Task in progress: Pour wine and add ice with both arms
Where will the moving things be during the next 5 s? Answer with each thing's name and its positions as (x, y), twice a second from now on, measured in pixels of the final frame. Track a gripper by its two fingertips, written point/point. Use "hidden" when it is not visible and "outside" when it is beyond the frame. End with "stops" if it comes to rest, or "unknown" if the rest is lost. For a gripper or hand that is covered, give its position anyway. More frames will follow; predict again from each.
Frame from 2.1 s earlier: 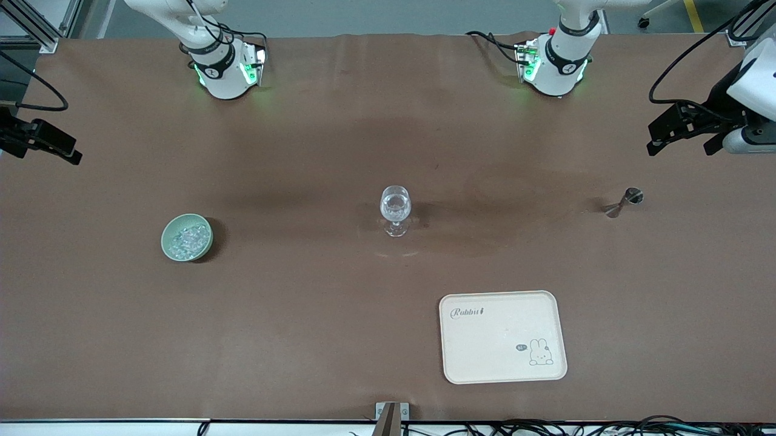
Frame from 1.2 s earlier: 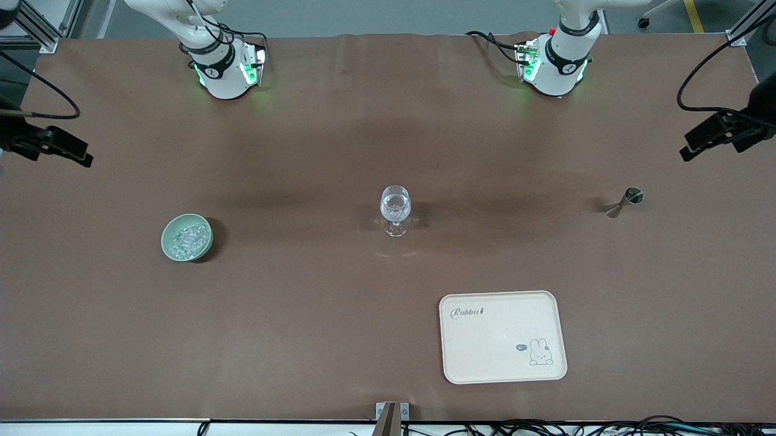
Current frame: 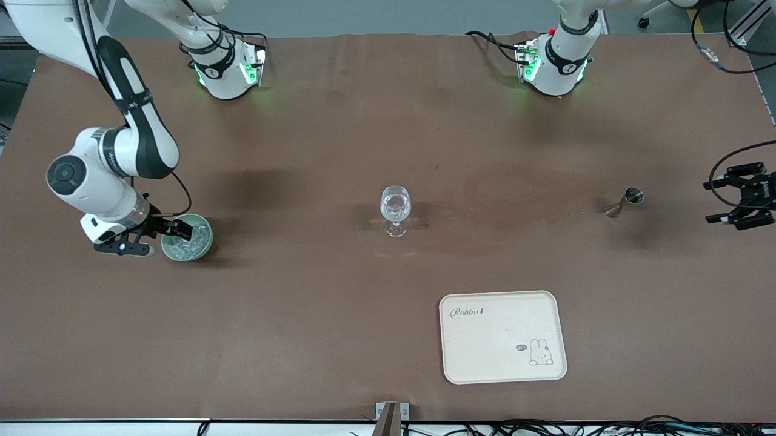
steel jigger: (624, 202) (624, 202) (624, 202) (624, 202) (624, 202) (624, 202) (624, 202) (621, 198) (613, 195) (593, 191) (541, 176)
robot's left gripper: (707, 218)/(705, 188) (676, 228)/(670, 198) (652, 219)/(646, 192) (635, 217)/(628, 191) (621, 215)/(615, 192) (622, 214)/(616, 195) (618, 209)/(616, 202) (621, 204)/(618, 198) (604, 206)/(602, 199) (590, 198)/(588, 189) (536, 184)/(536, 175)
robot's right gripper: (154, 235)/(186, 237) (166, 238)/(190, 240) (173, 238)/(192, 239) (176, 238)/(191, 239) (180, 239)/(189, 239) (176, 239)/(185, 239) (143, 239)/(154, 240) (75, 209)/(87, 210) (32, 169)/(46, 171) (36, 165)/(50, 167) (34, 174)/(48, 175)

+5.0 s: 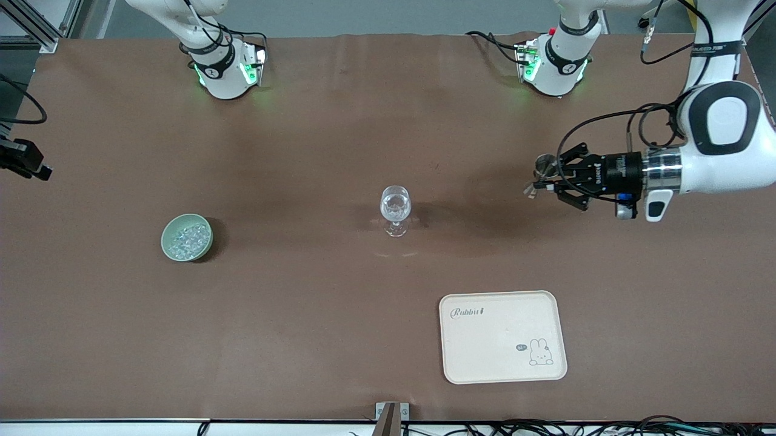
steel jigger: (540, 176) (484, 181) (450, 192) (432, 199) (420, 199) (414, 198) stops
robot's left gripper: (535, 185)/(535, 175) (479, 193)/(479, 184) (448, 202)/(448, 194) (434, 210)/(435, 201) (422, 211)/(424, 203) (420, 211)/(422, 203) (415, 214)/(417, 206) (418, 214)/(420, 206) stops

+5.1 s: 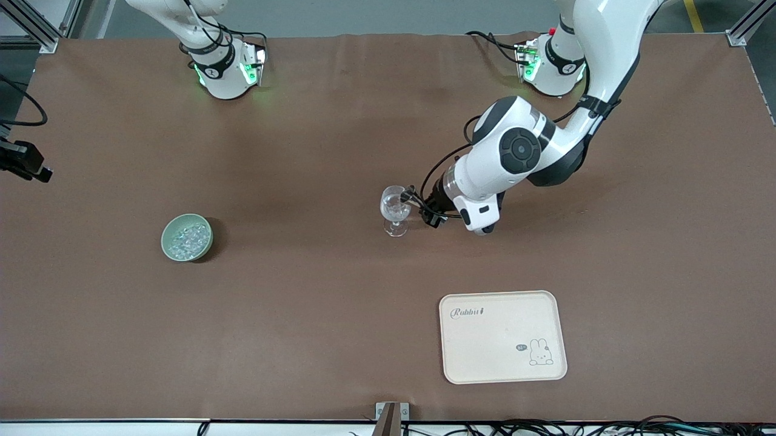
steel jigger: (411, 200) (425, 206) (476, 246) (522, 296) (530, 322) (528, 331) stops
robot's left gripper: (422, 212)/(424, 204) (425, 212)/(427, 204) (487, 263)/(485, 254) (518, 306)/(515, 297) (530, 331)/(526, 324) (526, 338)/(521, 331) (525, 342)/(517, 332) (543, 348)/(519, 318) (560, 334)/(540, 302) (595, 306)/(583, 271) (655, 297)/(646, 259)
robot's right gripper: (35, 176)/(48, 178) (35, 176)/(49, 177) (98, 175)/(112, 176) (218, 181)/(230, 182) (313, 181)/(324, 184) (374, 178)/(384, 182) (388, 189)/(398, 192) (387, 192)/(397, 196) (390, 190)/(400, 193) stops

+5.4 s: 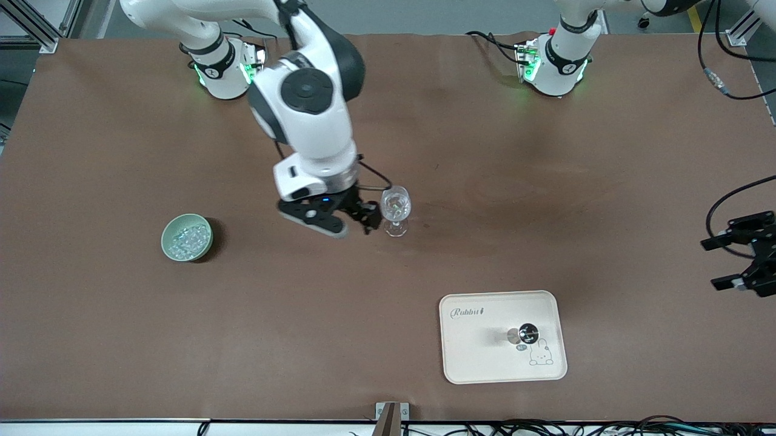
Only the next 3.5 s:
robot's left gripper: (712, 285)/(702, 249) (707, 227)/(740, 212) (694, 194)/(740, 185) (700, 154)/(753, 155) (664, 136)/(719, 142) (661, 155)/(717, 162) (652, 145)/(707, 149) (654, 145)/(708, 149)
robot's right gripper: (333, 216)/(369, 229) (196, 221)/(238, 239) (61, 190)/(111, 200) (14, 158)/(64, 166) (9, 154)/(60, 162) stops

